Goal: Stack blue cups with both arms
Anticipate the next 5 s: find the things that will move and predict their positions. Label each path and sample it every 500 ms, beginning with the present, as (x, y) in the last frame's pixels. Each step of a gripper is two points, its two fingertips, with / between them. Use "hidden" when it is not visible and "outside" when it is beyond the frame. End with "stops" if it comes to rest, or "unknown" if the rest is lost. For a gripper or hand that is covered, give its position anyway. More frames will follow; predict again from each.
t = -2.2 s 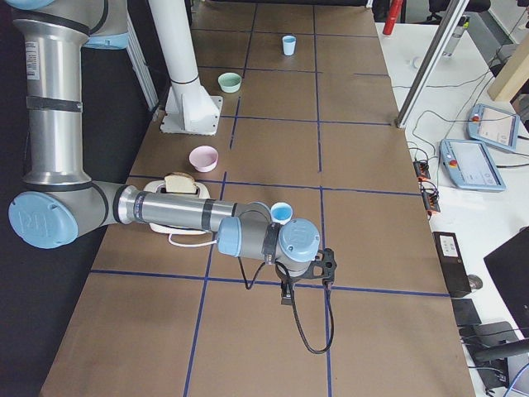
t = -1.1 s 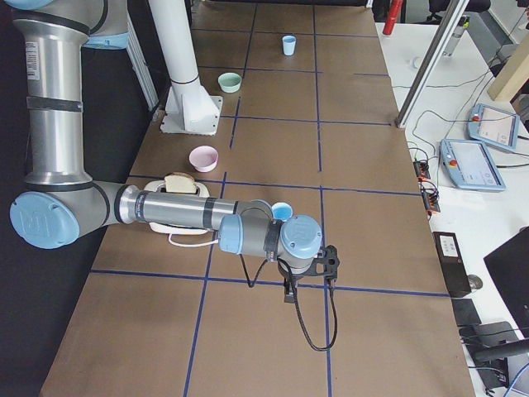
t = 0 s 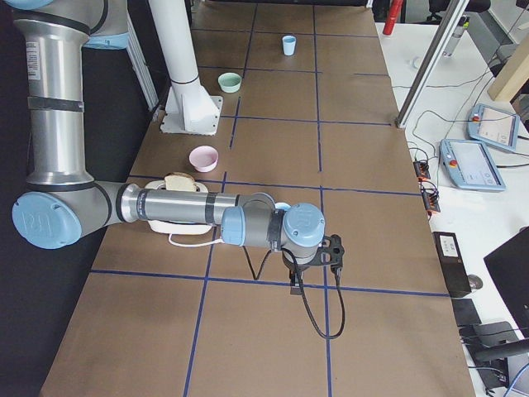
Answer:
light blue cup: (288, 45) (288, 45) (288, 45) (288, 46) (288, 46) (288, 47) (287, 67) (286, 87) (286, 101) (287, 110) (287, 111)
robot's left gripper: outside/(293, 5) (289, 20)/(289, 26) (286, 33)/(286, 39) (284, 37)/(285, 43) (284, 41)/(285, 45) (284, 44)/(284, 44) (291, 46)/(291, 46) (283, 80)/(283, 80) (281, 102)/(282, 102) (282, 107)/(282, 107) (281, 106)/(282, 108)
robot's right gripper: (295, 255)/(294, 286) (296, 254)/(296, 285) (296, 254)/(297, 284) (296, 254)/(297, 284) (296, 254)/(297, 284) (298, 252)/(299, 282) (301, 245)/(303, 275) (297, 248)/(298, 279) stops

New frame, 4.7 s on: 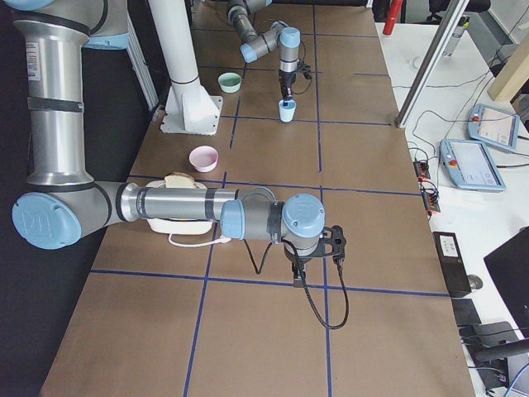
light blue cup: hidden hidden hidden hidden hidden hidden hidden (281, 216) (281, 217) (287, 194) (295, 163)
robot's left gripper: (282, 107)/(282, 107) (281, 104)/(282, 109) (279, 96)/(283, 106) (281, 72)/(284, 80) (280, 36)/(280, 45) (278, 28)/(278, 37) stops
robot's right gripper: (297, 248)/(298, 279) (298, 248)/(299, 278) (298, 248)/(299, 278) (299, 246)/(299, 276) (295, 226)/(294, 253) (285, 212)/(283, 236) (281, 207)/(280, 230) (280, 211)/(278, 233) (279, 216)/(277, 235) (279, 223)/(278, 224) (288, 190)/(288, 191)

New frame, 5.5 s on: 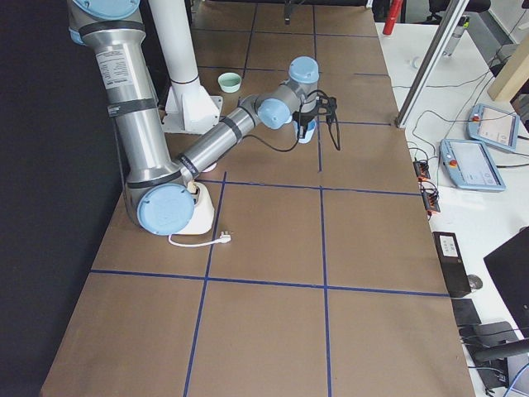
light blue cup: (304, 131) (296, 113) (288, 95) (287, 90) (286, 102) (286, 109) stops
robot's left gripper: (288, 16)/(285, 26) (302, 9)/(298, 18) (308, 6)/(304, 15) (308, 3)/(304, 11) (308, 2)/(304, 11) (308, 2)/(304, 11) outside/(304, 7) outside outside stops
robot's right gripper: (303, 135)/(303, 135) (292, 98)/(292, 99) (284, 97)/(284, 97) (285, 96)/(285, 96) (285, 94)/(285, 98) (287, 87)/(284, 102) (296, 98)/(295, 114) (310, 134)/(312, 153) (308, 188)/(312, 212) (303, 221)/(306, 249) (291, 239)/(291, 269)

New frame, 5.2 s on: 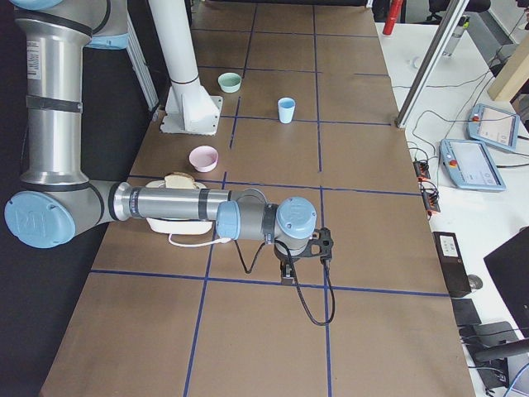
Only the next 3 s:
robot's right gripper: (285, 248)/(285, 278) (284, 259)/(284, 290) stops

